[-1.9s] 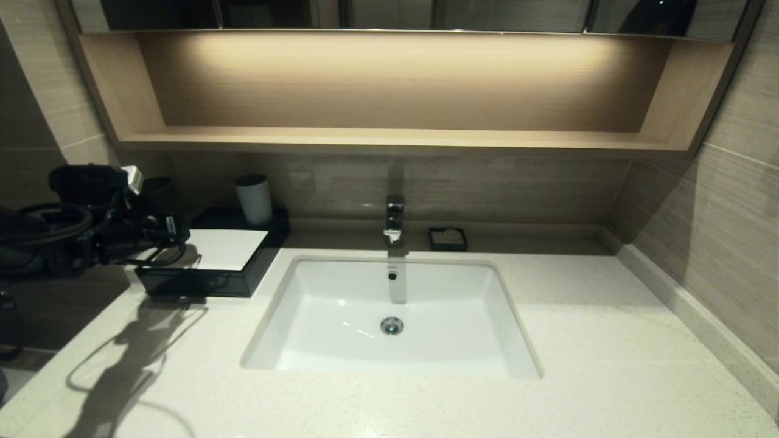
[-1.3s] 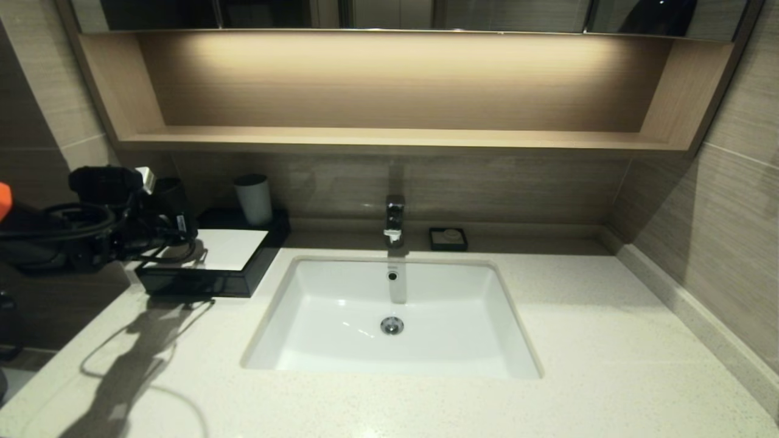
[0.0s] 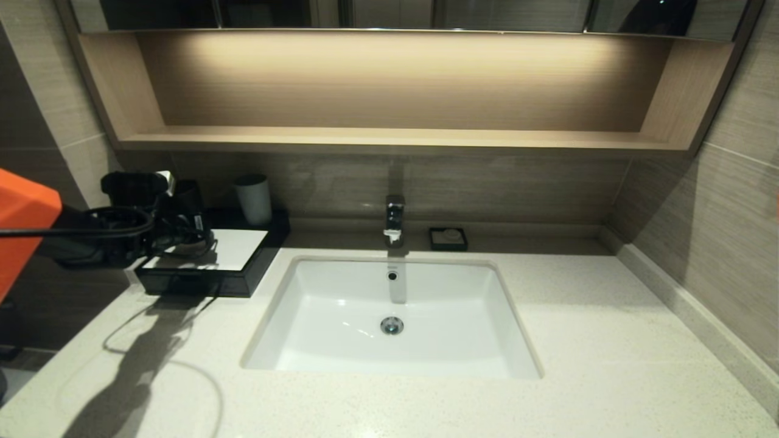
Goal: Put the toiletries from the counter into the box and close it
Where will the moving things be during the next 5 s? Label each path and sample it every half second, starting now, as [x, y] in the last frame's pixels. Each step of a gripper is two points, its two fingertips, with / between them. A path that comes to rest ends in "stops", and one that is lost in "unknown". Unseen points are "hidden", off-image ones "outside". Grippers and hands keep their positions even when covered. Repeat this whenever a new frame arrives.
black cup: [189, 209] [192, 207] [196, 205] [200, 201] [203, 198] [204, 198] [206, 199] stops
robot's left gripper: [176, 228]/[207, 224] [180, 226]/[210, 222] [183, 223]/[212, 219] [190, 218]/[218, 214] [192, 215]/[220, 212] [195, 214]/[222, 210] [197, 214]/[224, 211] stops

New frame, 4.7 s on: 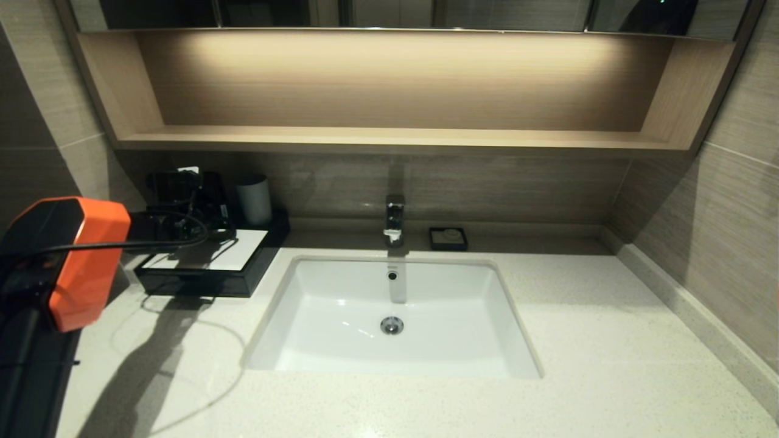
robot's left gripper: [202, 213]/[228, 210] [203, 213]/[229, 210] [203, 213]/[229, 210] [198, 214]/[233, 210] [193, 211]/[234, 206] [185, 213]/[231, 206] [177, 206]/[222, 199] [193, 207]/[198, 206] [195, 215]/[196, 214] [199, 216]/[200, 216] [203, 219]/[204, 219]

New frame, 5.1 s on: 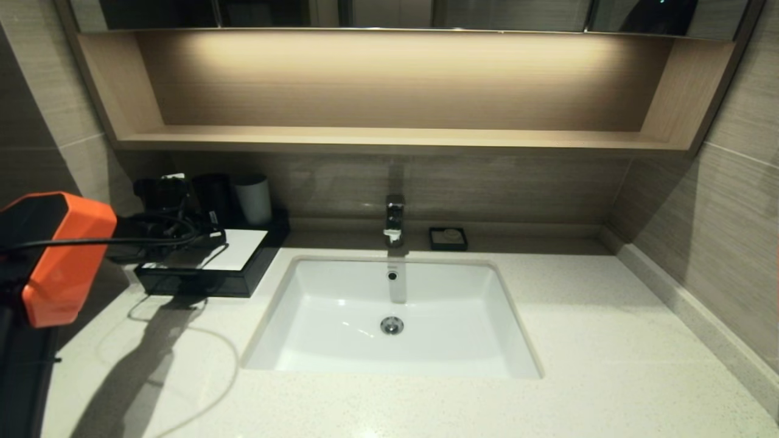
robot's left gripper: [203, 219]/[204, 219] [204, 220]/[206, 220] [200, 225]/[201, 225] [185, 232]/[186, 232] [172, 245]/[174, 245] [150, 264]/[151, 264] [122, 288]/[124, 288] [87, 294]/[89, 294] [34, 327]/[37, 327] [10, 408]/[13, 408] outside

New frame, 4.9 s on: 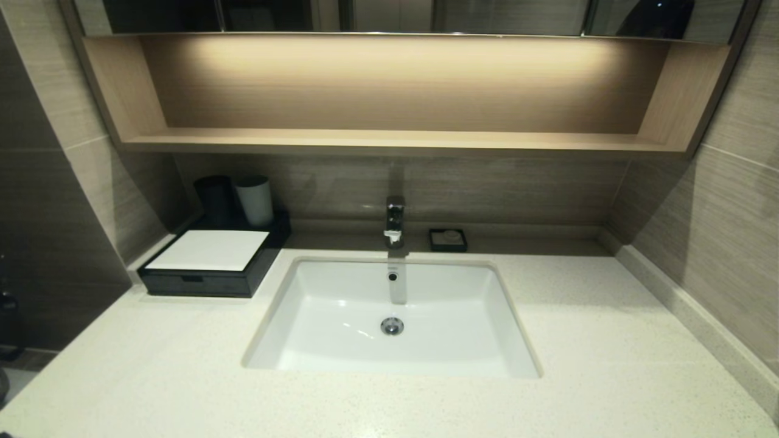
robot's left gripper: [4, 437]/[7, 437] outside outside outside outside stops

